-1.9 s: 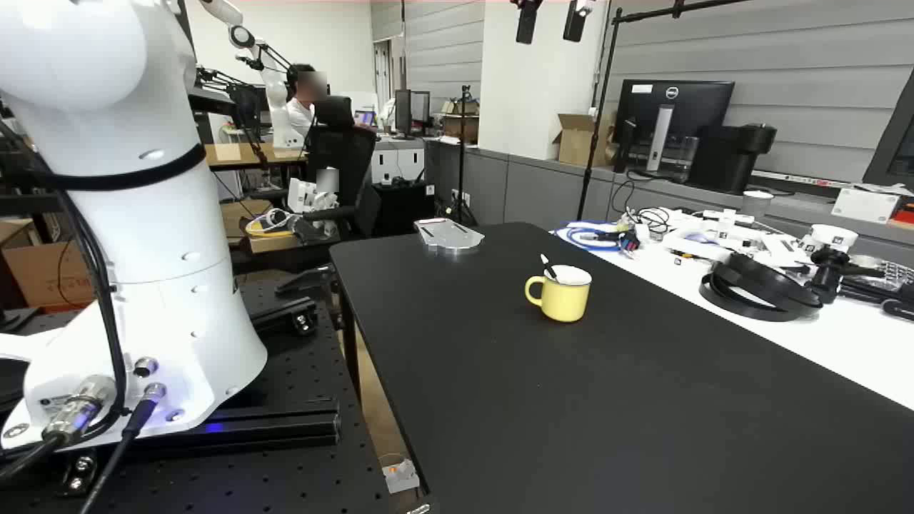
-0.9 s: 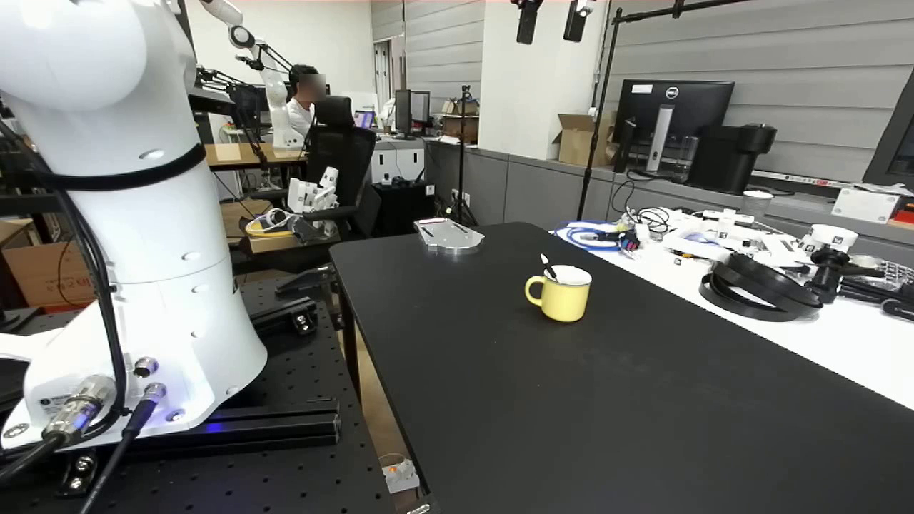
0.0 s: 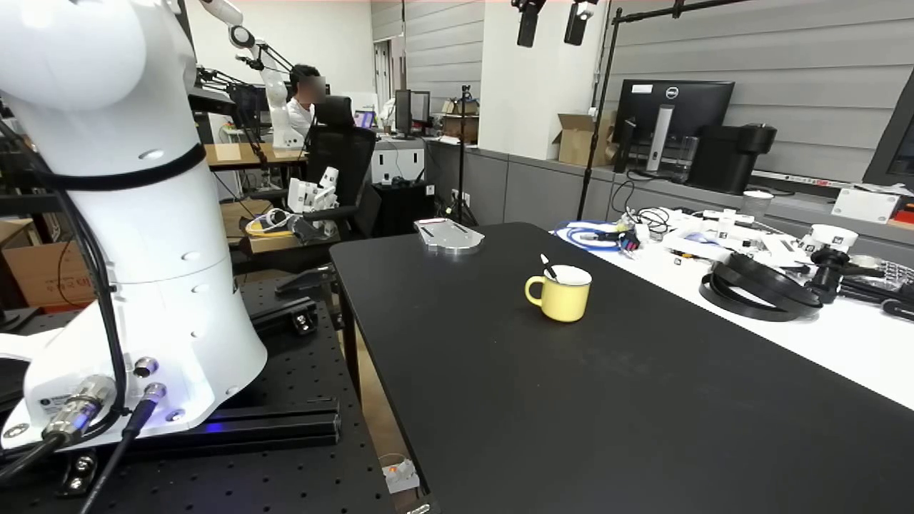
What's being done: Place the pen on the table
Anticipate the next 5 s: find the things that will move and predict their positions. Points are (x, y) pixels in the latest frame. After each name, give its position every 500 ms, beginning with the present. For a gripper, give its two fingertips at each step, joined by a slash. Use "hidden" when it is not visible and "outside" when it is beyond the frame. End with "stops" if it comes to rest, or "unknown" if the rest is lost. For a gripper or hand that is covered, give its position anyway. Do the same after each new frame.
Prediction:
gripper: (574, 43)/(529, 46) (609, 95)/(565, 92) (627, 169)/(596, 162) (605, 203)/(594, 194) (585, 216)/(591, 209) (570, 236)/(584, 231) (558, 253)/(574, 249) (548, 263)/(565, 260) (542, 265)/(559, 263) (539, 265)/(553, 264) (543, 265)/(549, 264)

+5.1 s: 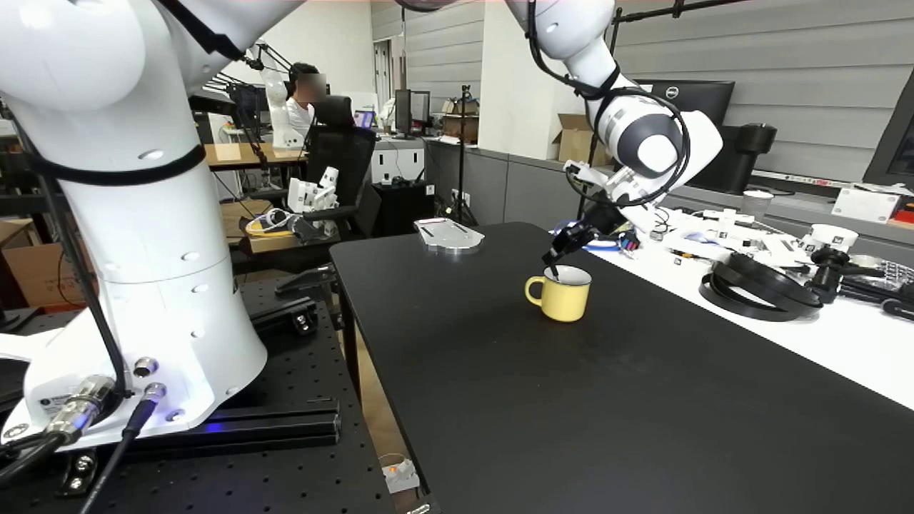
black and white pen: (560, 280) (567, 258) (558, 243) (548, 229) (538, 214) (527, 227) (515, 239) (503, 254) (494, 274) (494, 282) (495, 287)
gripper: (546, 263)/(549, 262) (552, 238)/(554, 238) (533, 198)/(535, 197) (520, 190)/(520, 189) (520, 206)/(518, 204) (524, 225)/(521, 222) (510, 241)/(507, 239) (487, 263)/(483, 261) (480, 281)/(476, 279) (481, 290)/(477, 287) (483, 294)/(478, 292)

